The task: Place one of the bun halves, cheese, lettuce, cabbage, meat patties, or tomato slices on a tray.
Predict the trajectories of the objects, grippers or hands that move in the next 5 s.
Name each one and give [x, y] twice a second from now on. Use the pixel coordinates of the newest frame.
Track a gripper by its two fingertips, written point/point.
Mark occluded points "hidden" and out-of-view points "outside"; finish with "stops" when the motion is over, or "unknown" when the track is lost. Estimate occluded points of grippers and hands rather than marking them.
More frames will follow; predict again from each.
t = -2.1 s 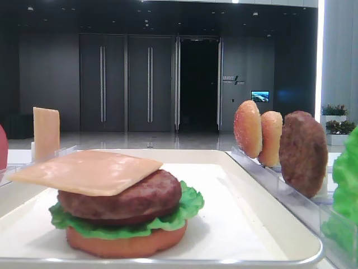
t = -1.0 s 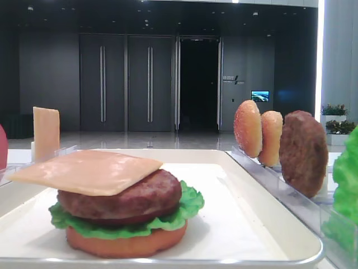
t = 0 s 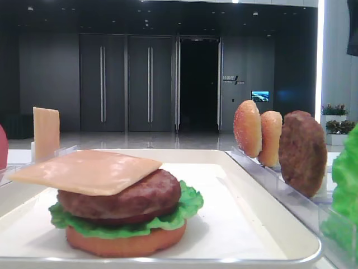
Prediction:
sesame top bun half: [248, 129] [248, 129] [248, 129] [248, 129] [248, 129] [247, 128] [247, 128] [247, 128] [248, 123] [247, 100] [230, 65]
robot's right gripper: [354, 70]/outside [284, 73]/[318, 79] [225, 61]/[257, 70] [221, 86]/[252, 93] [220, 98]/[250, 103] [220, 111]/[250, 115] [225, 120]/[247, 123] [234, 121]/[245, 122] [235, 122]/[247, 123] [239, 94]/[252, 95] [221, 56]/[234, 62]

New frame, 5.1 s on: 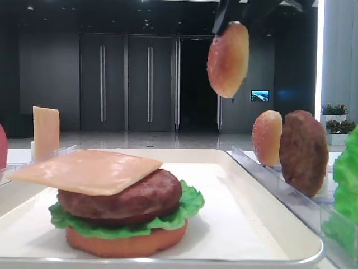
sesame top bun half: [228, 59] [186, 35] [112, 44] [91, 77] [80, 108] [82, 117] [88, 125] [99, 140] [112, 158] stops
robot's right gripper: [213, 47]/[227, 54] [174, 10]/[189, 27] [114, 15]/[131, 40] [98, 59]/[114, 82] [87, 80]/[102, 102] [87, 81]/[102, 103] [88, 86]/[104, 108] [106, 92]/[136, 125] [158, 76]/[186, 102] [302, 67]/[332, 81] outside

